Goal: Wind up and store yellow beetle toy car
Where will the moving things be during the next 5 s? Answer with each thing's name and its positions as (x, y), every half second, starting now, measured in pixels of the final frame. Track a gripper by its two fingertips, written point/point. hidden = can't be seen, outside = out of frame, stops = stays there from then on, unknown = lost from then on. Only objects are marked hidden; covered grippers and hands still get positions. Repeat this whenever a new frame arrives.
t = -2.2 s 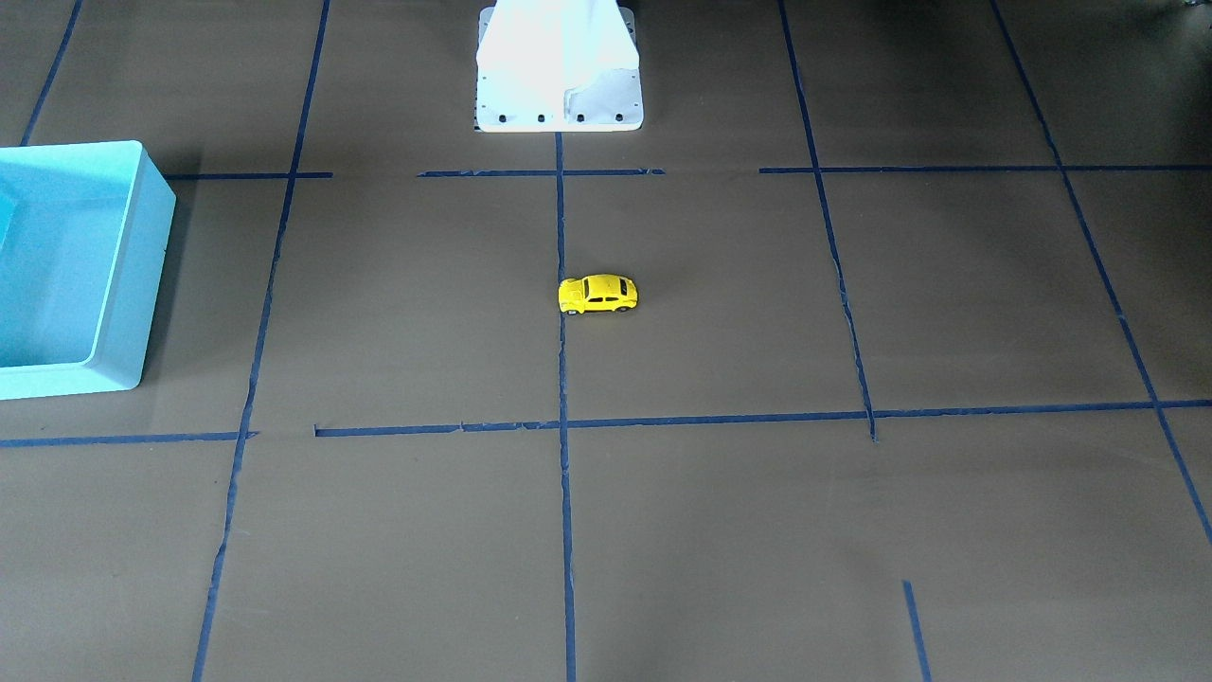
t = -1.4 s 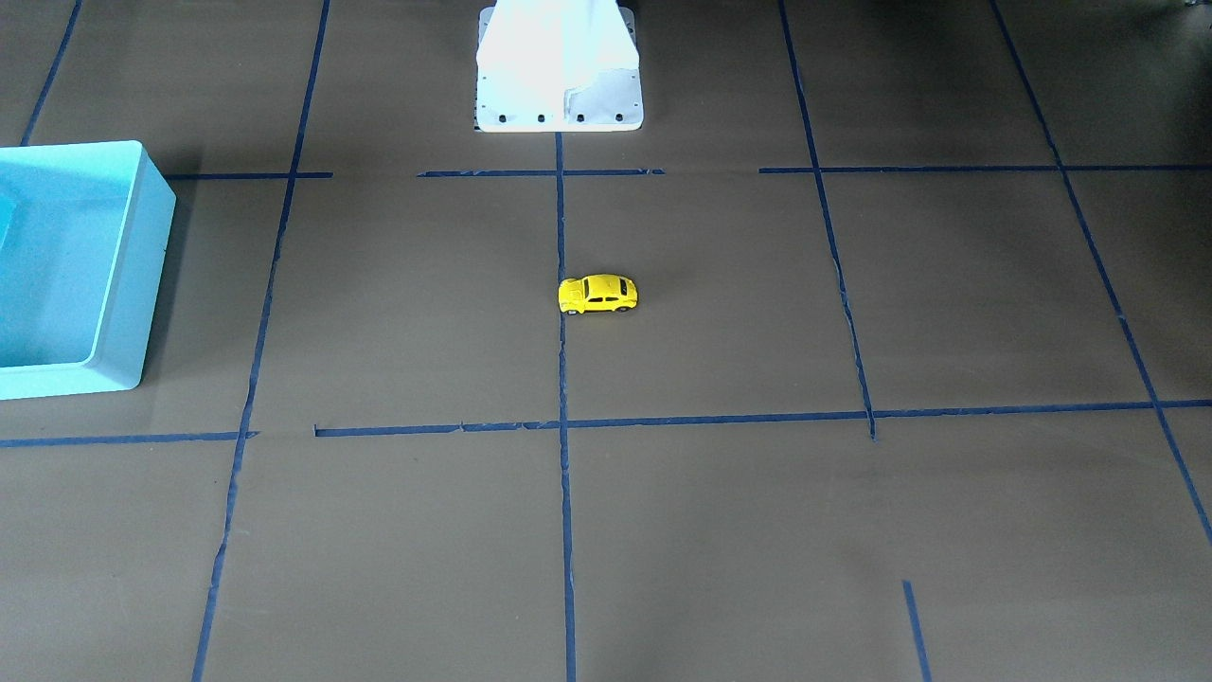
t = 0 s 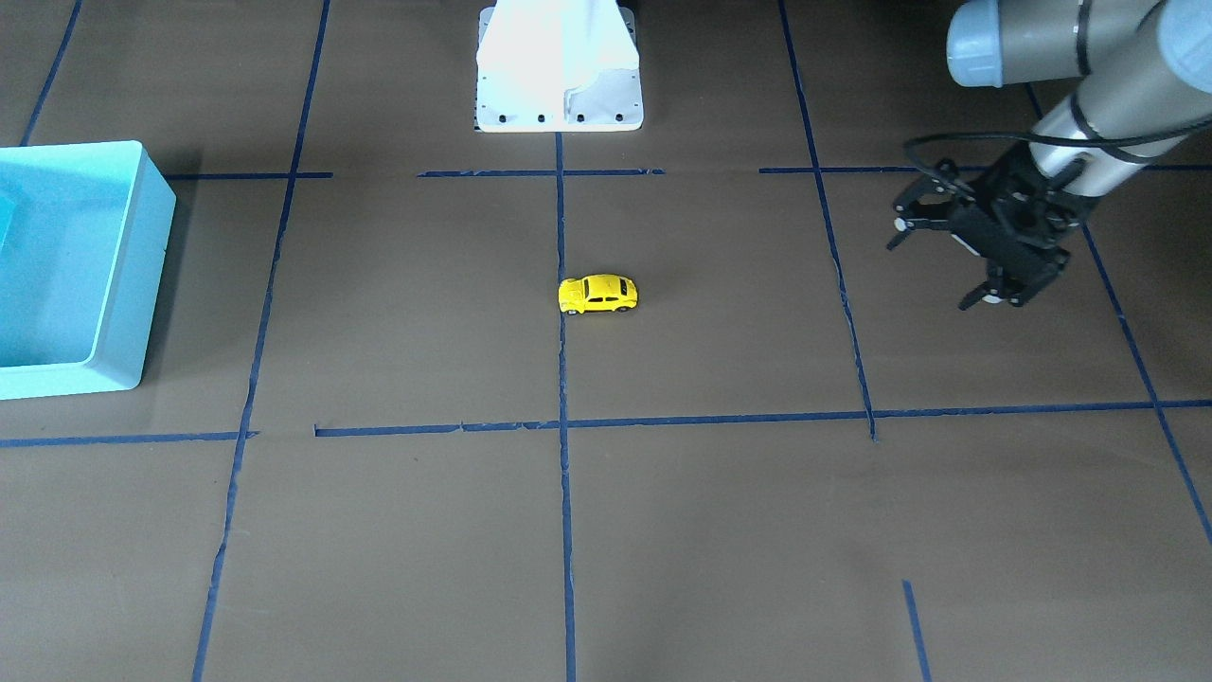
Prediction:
robot's left gripper: (968, 304)/(900, 250) (745, 277)/(703, 212) (623, 294)/(591, 227) (556, 296)/(547, 231) (561, 298)/(566, 238) (579, 318)/(584, 262) (583, 326)/(584, 272) (578, 320)/(577, 266) (577, 312)/(576, 261) (577, 303)/(576, 273) (572, 310)/(571, 278)

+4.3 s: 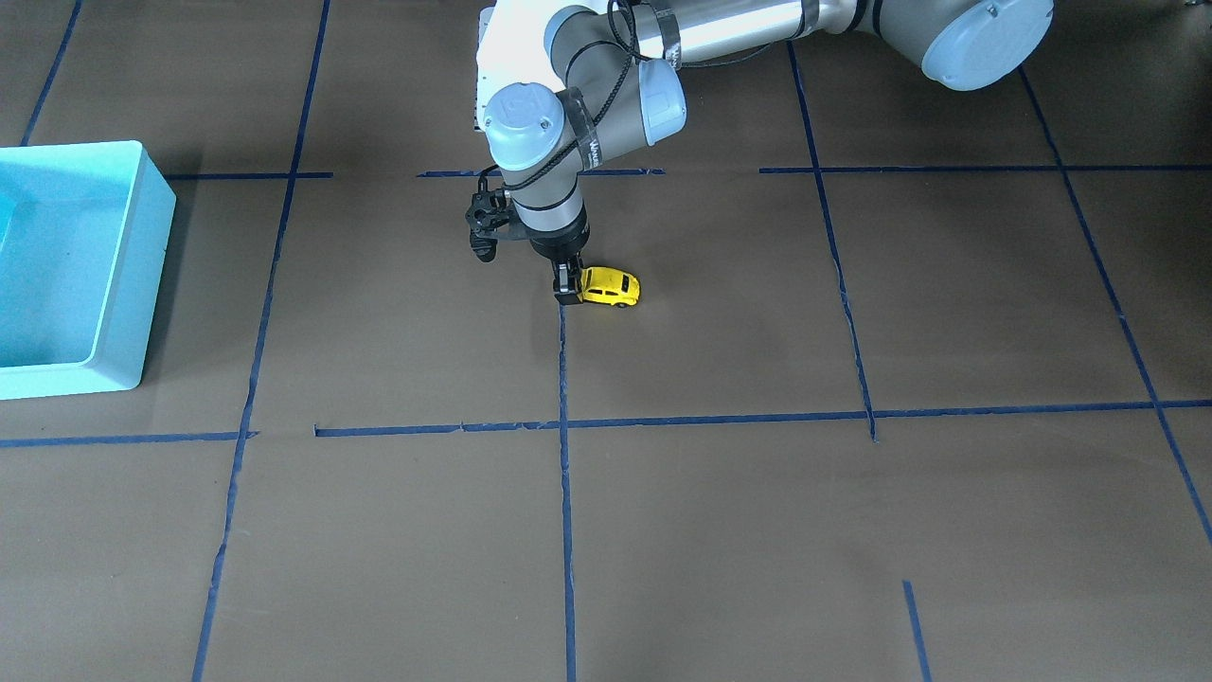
yellow beetle toy car: (600, 286) (591, 293) (582, 299) (569, 309) (559, 317) (560, 319) (561, 320) (566, 322) (571, 324) (580, 325) (590, 326)
robot's left gripper: (577, 305)/(576, 269) (575, 307)/(574, 276) (559, 314)/(558, 282) (538, 329)/(534, 297) (537, 332)/(533, 300) (538, 332)/(534, 300) (539, 335)/(535, 303) (544, 337)/(540, 305) (550, 339)/(546, 307) (557, 341)/(554, 309) (567, 343)/(563, 311)

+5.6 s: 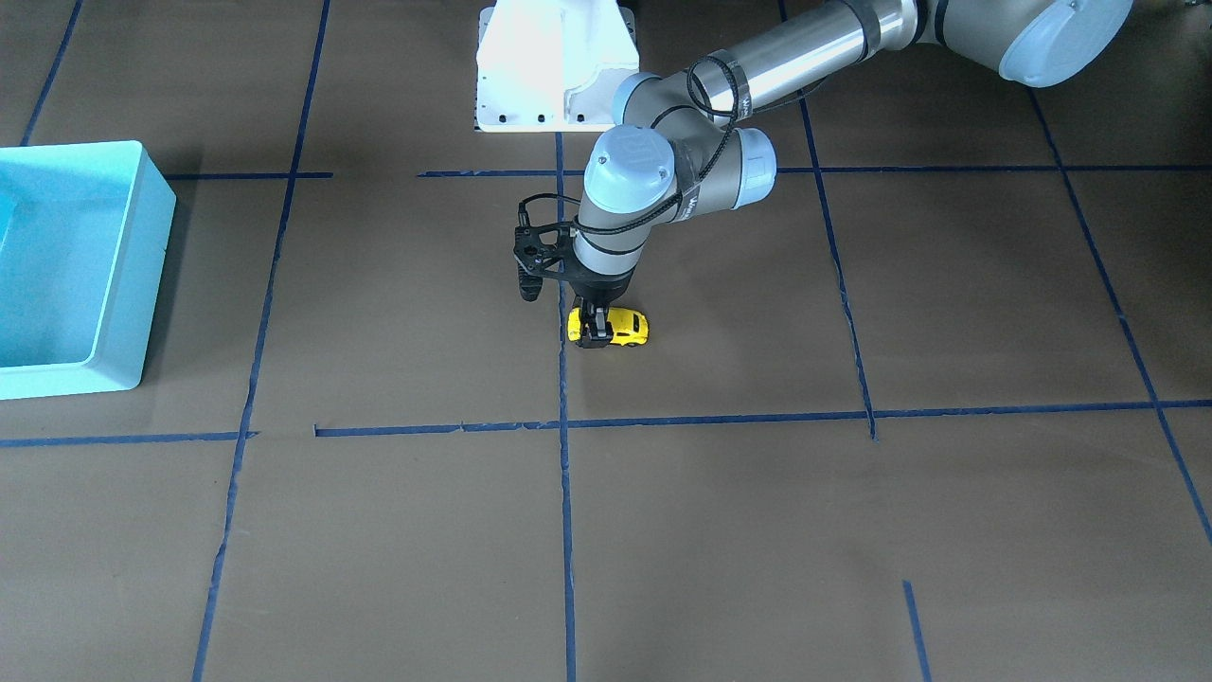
yellow beetle toy car: (608, 328) (618, 327) (628, 325) (637, 324) (645, 323) (641, 322) (594, 319) (496, 315) (361, 309) (326, 307) (318, 307)
robot's left gripper: (584, 345)/(580, 313) (593, 345)/(590, 314) (601, 343)/(597, 312) (612, 343)/(609, 312) (621, 342)/(617, 312) (628, 341)/(623, 310) (636, 349)/(628, 298) (647, 352)/(637, 297) (646, 349)/(637, 294) (679, 342)/(664, 285) (820, 364)/(781, 305)

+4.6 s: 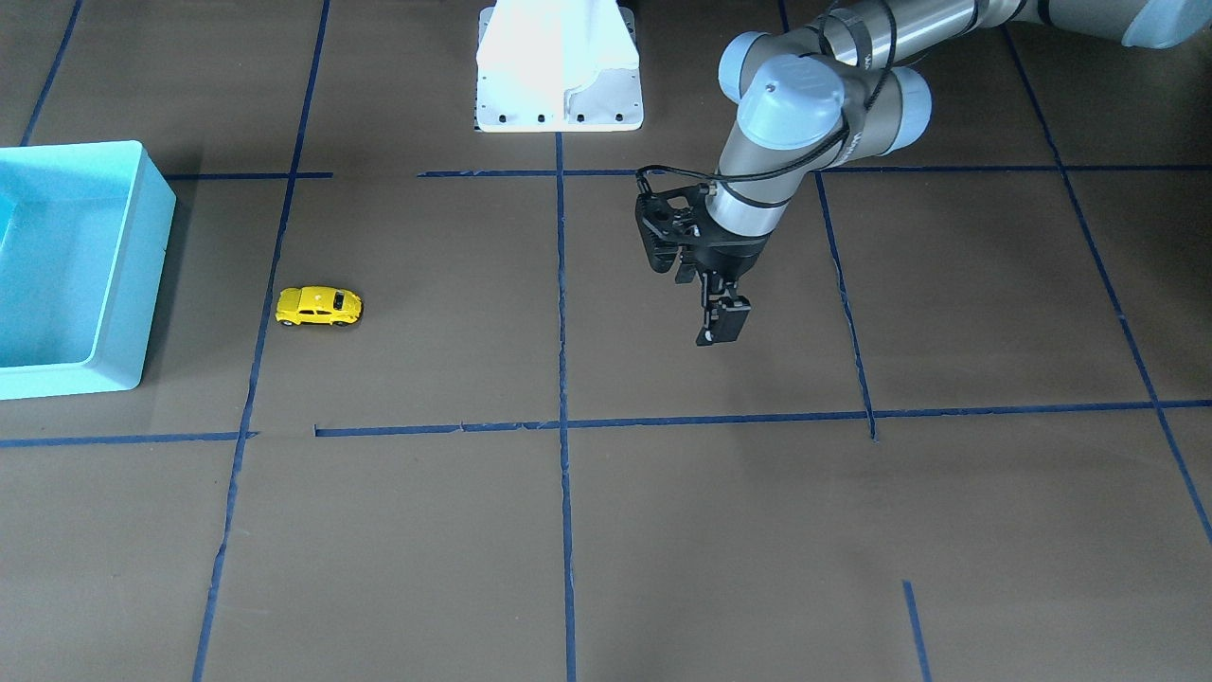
robot's left gripper: (703, 345)/(685, 287) (871, 372)/(824, 314) (1086, 405)/(1003, 349) (1169, 377)/(1075, 338) outside/(1193, 306) outside outside stops
robot's right gripper: outside outside outside outside outside (116, 233)/(39, 279) (238, 204)/(184, 257) (301, 226)/(274, 281) (311, 249)/(294, 305) (320, 266)/(305, 322) (318, 276)/(303, 332)

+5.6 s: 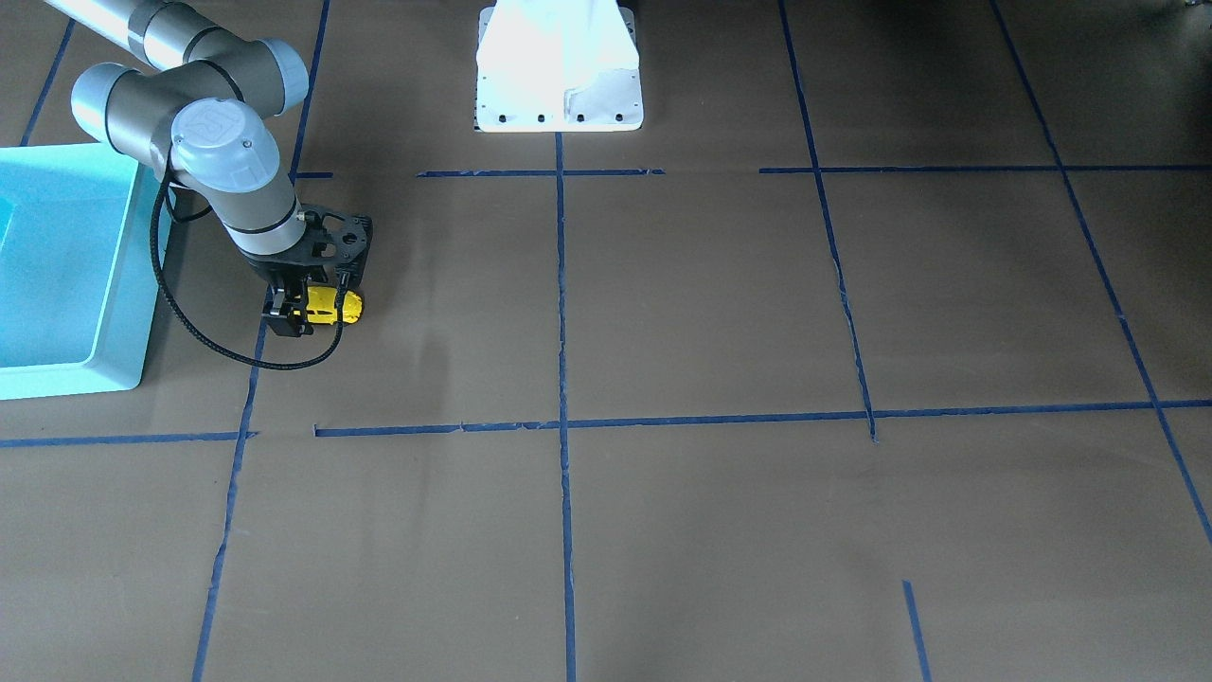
yellow beetle toy car: (320, 305) (310, 301) (257, 288) (96, 256) (22, 240) (31, 251) (48, 265) (57, 272) (62, 276) stops
robot's right gripper: (320, 280)/(307, 330) (322, 291)/(315, 318) (275, 273)/(267, 301) (97, 237)/(88, 266) (14, 218)/(8, 247) (18, 251)/(10, 279) (43, 252)/(37, 279) (54, 255)/(49, 283) (56, 259)/(51, 288) (57, 240)/(48, 295) (13, 223)/outside

